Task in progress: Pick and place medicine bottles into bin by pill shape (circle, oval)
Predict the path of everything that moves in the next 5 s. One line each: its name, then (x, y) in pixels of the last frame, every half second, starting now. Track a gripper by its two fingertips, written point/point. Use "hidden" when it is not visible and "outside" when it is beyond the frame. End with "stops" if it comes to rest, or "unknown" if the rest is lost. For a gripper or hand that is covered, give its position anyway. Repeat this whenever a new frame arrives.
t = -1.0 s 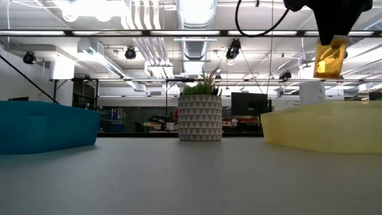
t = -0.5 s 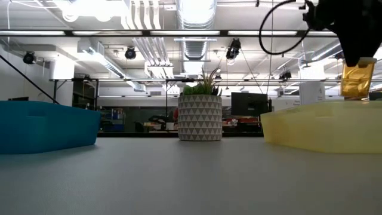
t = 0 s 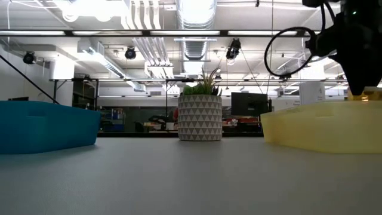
robot's left gripper: outside outside outside outside outside outside (82, 17)/(77, 11) (83, 33)/(78, 28) (85, 43)/(85, 41) stops
robot's right gripper: (359, 96)/(371, 96) (367, 108)/(379, 106) (363, 111)/(378, 109) (339, 86)/(355, 88) outside/(235, 6) (254, 2)/(250, 11) (293, 7)/(286, 15) (305, 27)/(299, 30) (304, 31)/(301, 32) stops

